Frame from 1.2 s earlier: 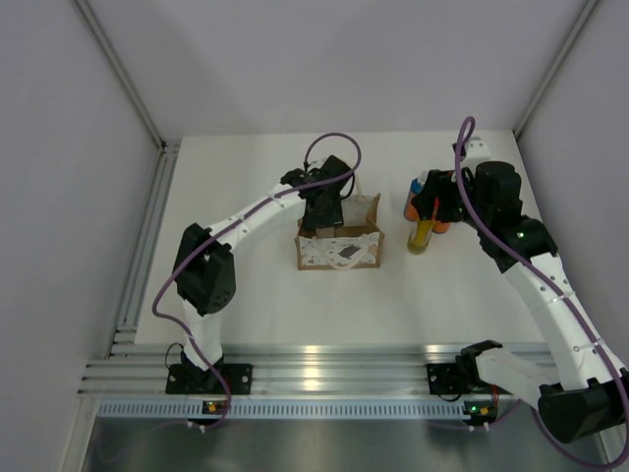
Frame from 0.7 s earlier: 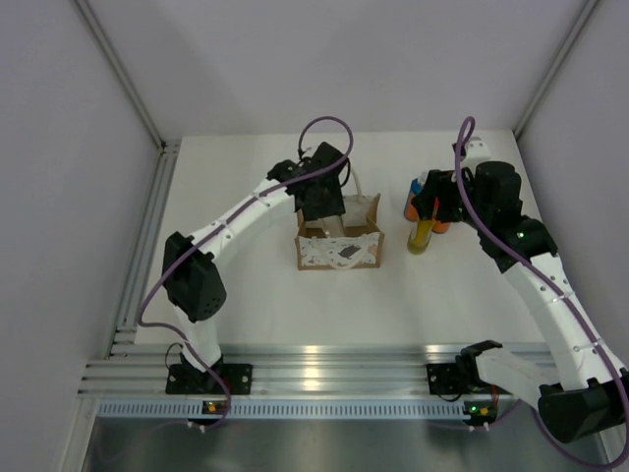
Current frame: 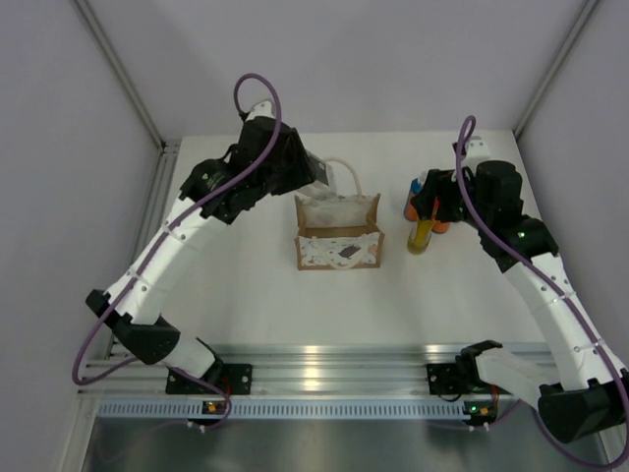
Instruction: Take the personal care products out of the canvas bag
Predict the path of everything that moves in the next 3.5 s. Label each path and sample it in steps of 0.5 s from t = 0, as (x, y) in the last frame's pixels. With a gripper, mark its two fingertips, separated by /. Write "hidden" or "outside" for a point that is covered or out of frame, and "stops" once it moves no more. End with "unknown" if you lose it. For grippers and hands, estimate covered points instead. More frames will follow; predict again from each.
clear bottle with dark cap: (314, 175) (268, 210) (243, 242) (248, 241) stops
robot's left gripper: (294, 176)/(313, 169) (222, 205)/(240, 197) (233, 238)/(250, 232) (241, 242)/(258, 236) (236, 236)/(268, 225) (211, 214)/(248, 203) (170, 241)/(209, 228) (158, 267)/(197, 252)
robot's right gripper: (412, 199)/(435, 196) (420, 177)/(448, 173) (433, 191)/(472, 186) (438, 196)/(478, 192) (439, 197)/(479, 193) (447, 195)/(489, 193) (458, 215)/(501, 214) (464, 244)/(507, 244)

